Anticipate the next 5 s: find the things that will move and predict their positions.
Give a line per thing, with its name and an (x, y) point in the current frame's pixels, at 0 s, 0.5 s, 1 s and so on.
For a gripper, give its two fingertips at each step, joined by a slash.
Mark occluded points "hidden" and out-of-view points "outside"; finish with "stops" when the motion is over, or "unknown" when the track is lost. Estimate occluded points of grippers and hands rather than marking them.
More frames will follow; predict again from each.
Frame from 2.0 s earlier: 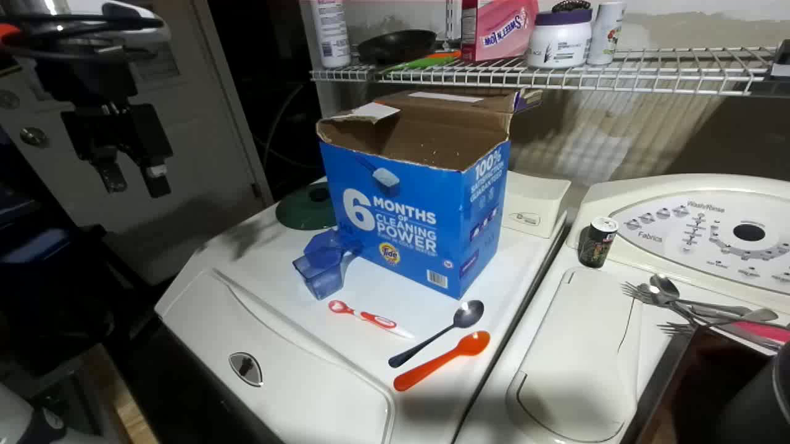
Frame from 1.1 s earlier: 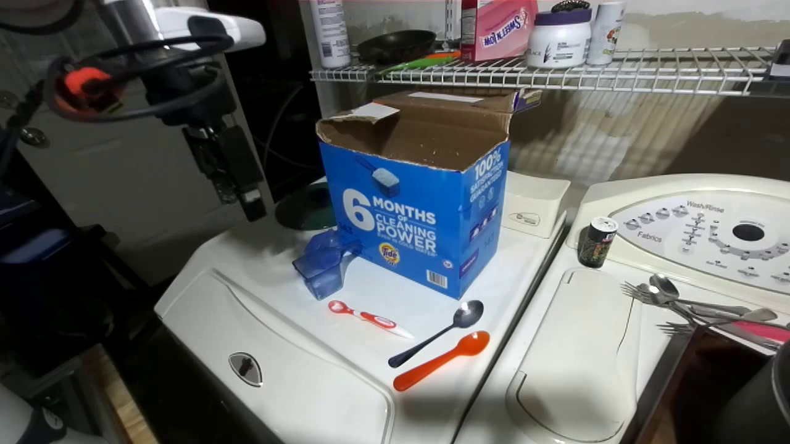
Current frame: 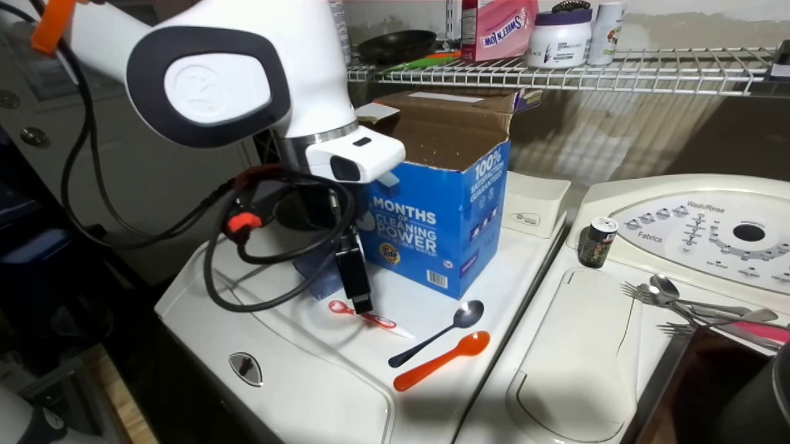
gripper: (365, 310)/(357, 272) (385, 314)/(372, 271) (389, 338)/(371, 293) (395, 345)/(377, 301) (410, 353)/(391, 311) (434, 344)/(412, 305) (438, 345)/(421, 316) (440, 334)/(434, 324) (442, 351)/(426, 322) (437, 348)/(426, 327) (433, 338)/(432, 335)

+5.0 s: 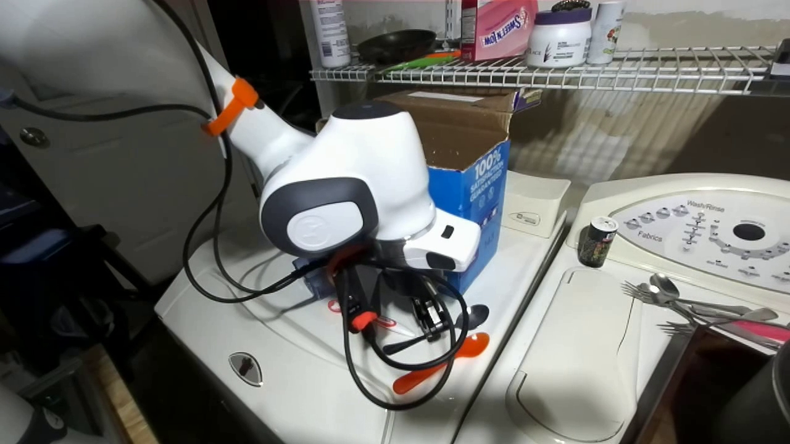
dark metal spoon: (437, 331) (446, 323) (467, 305) (502, 264) (520, 193) (509, 133) (506, 112) (485, 70) (426, 70) (400, 101) (406, 118)
gripper: (433, 338)/(432, 335) (440, 332)/(438, 329) (460, 312)/(458, 309) (503, 280)/(499, 277) (527, 198)/(522, 197) (507, 136)/(502, 138) (511, 129)/(506, 131) (486, 60)/(481, 64) (434, 77)/(431, 81) (417, 103)/(414, 108) (420, 118)/(418, 122)

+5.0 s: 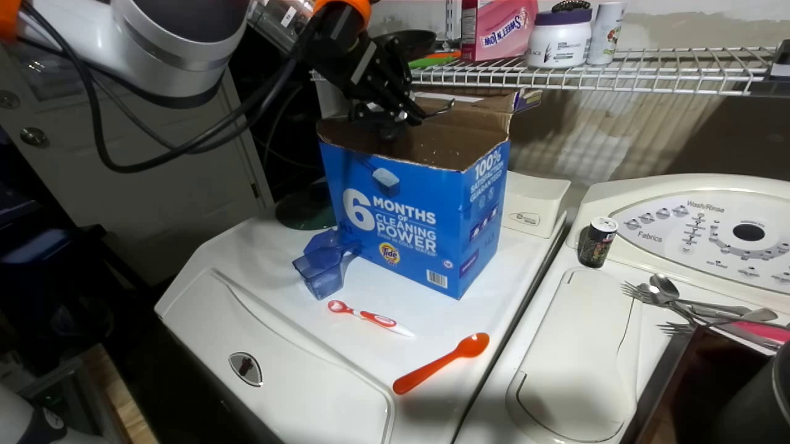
dark metal spoon: (406, 118) (407, 123) (409, 145) (416, 153) (422, 161) (427, 168) hidden hidden hidden hidden hidden
gripper: (420, 118)/(418, 122) (420, 120)/(418, 124) (424, 144)/(422, 147) (448, 152)/(447, 156) (455, 157)/(454, 160) (456, 172)/(455, 174) (452, 184)/(451, 186) (447, 189)/(447, 191) (446, 198)/(445, 200) (445, 201)/(444, 203) (441, 205)/(441, 208)

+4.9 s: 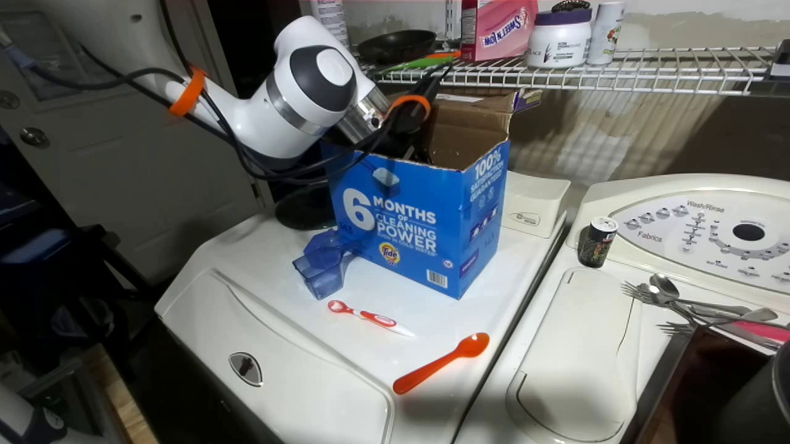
dark metal spoon: hidden hidden hidden hidden hidden hidden hidden (438, 143) (444, 124) (427, 111) (408, 101)
white detergent powder: hidden hidden hidden hidden hidden hidden hidden (406, 143) (410, 127) (392, 113) (372, 101)
gripper: (442, 205)/(441, 207) (438, 208)/(437, 211) (431, 211)/(430, 213) (426, 209)/(425, 212) (416, 207)/(415, 209) (419, 197)/(417, 200) (427, 177)/(425, 180) (444, 151)/(443, 154) (455, 126)/(453, 128) (437, 114)/(435, 116) (421, 100)/(419, 102)

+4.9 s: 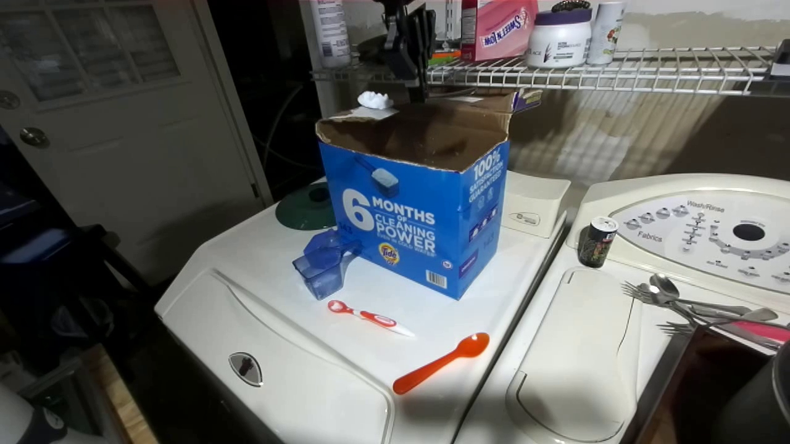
dark metal spoon: (411, 100) (387, 107) (361, 120) (330, 142) (303, 163) (294, 179) (291, 192) (299, 203) (306, 212) (312, 219) (321, 229)
white detergent powder: (375, 100) (351, 107) (325, 120) (296, 141) (271, 161) (261, 174) (259, 187) (268, 198) (278, 206) (287, 213) (296, 225)
gripper: (423, 101)/(421, 103) (403, 101)/(401, 103) (371, 119)/(368, 121) (339, 143)/(335, 145) (314, 164)/(311, 167) (304, 179)/(300, 181) (300, 193)/(295, 196) (307, 205)/(303, 207) (314, 212)/(311, 215) (321, 218)/(317, 221) (329, 230)/(326, 233)

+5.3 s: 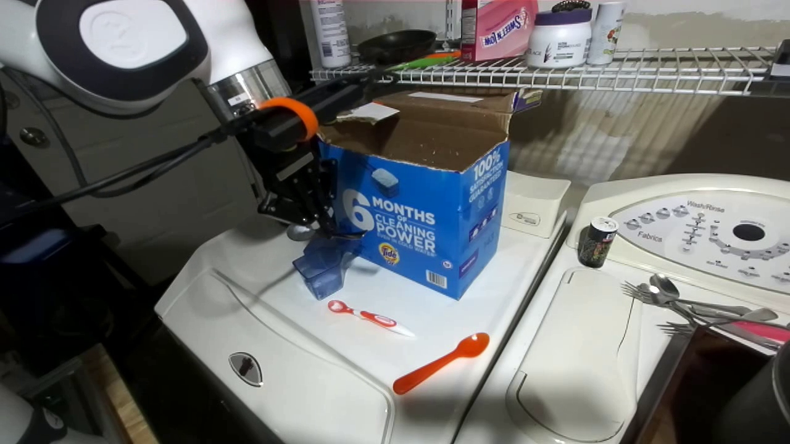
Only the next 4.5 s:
dark metal spoon: (326, 234) (332, 237) (338, 238) (343, 237) (348, 237) (349, 232) (349, 229) (348, 229) stops
white detergent powder: (301, 232) (309, 238) (316, 241) (322, 243) stops
gripper: (332, 234)/(329, 237) (339, 238)/(336, 241) (347, 237)/(345, 240) (353, 240)/(350, 243) (356, 235)/(354, 238) (357, 230)/(355, 234) (356, 226)/(354, 229) stops

